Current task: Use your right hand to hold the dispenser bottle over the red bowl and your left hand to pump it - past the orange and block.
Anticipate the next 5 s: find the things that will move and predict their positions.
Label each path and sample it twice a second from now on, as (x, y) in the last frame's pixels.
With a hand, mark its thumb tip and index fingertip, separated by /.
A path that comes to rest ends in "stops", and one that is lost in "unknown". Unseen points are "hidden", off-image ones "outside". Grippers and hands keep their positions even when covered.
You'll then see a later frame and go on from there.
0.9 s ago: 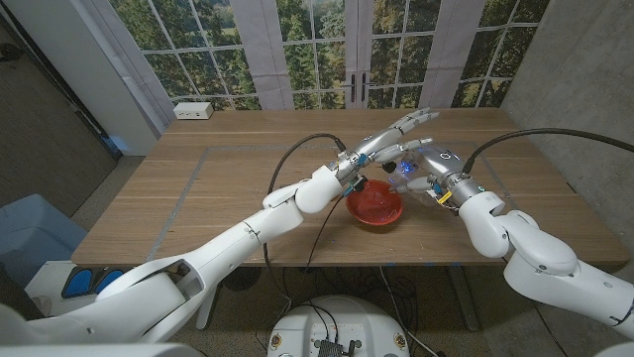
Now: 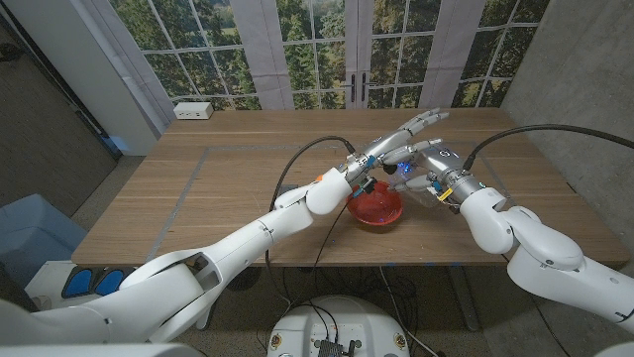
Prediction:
clear dispenser bottle with black pump: (413, 182) (414, 185) (414, 185) (414, 185) (415, 184) (419, 179) (427, 173) (433, 167) (440, 164) (439, 159) (436, 153)
left robot hand: (441, 141)/(448, 114) (447, 147)/(455, 123) (448, 149)/(455, 122) (440, 139)/(447, 109) (429, 127)/(436, 95) (404, 115)/(408, 84) (370, 101)/(372, 74) (336, 89)/(338, 66) (305, 80)/(307, 61) (292, 80)/(295, 62) (286, 84)/(288, 68)
right robot hand: (390, 188)/(399, 165) (392, 186)/(399, 168) (395, 184)/(400, 168) (397, 183)/(400, 165) (398, 182)/(399, 162) (400, 177)/(403, 157) (404, 169)/(409, 150) (409, 162)/(417, 144) (416, 154)/(427, 139) (417, 146)/(430, 133) (420, 138)/(434, 126)

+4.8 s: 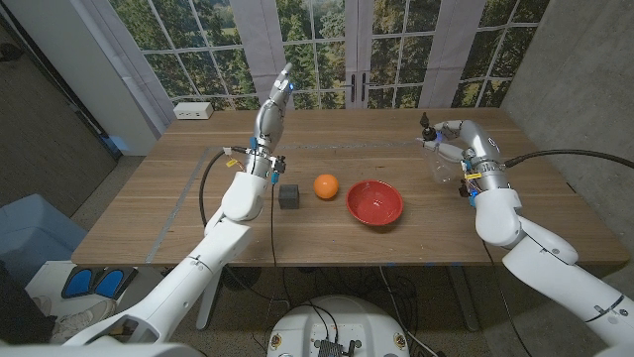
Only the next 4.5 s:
clear dispenser bottle with black pump: (436, 155) (435, 151) (435, 149) (439, 151) (442, 156) (445, 160) stops
left robot hand: (288, 81)/(290, 64) (283, 87)/(284, 74) (277, 93)/(278, 84) (272, 101)/(274, 94) (269, 111)/(272, 102) (266, 119)/(270, 108) stops
right robot hand: (418, 141)/(432, 128) (422, 133)/(437, 124) (427, 127)/(443, 121) (431, 128)/(448, 124) (435, 132)/(452, 131) (439, 137)/(456, 138) (440, 139)/(458, 139) (443, 141)/(462, 135) (451, 142)/(464, 129) (459, 144)/(465, 124)

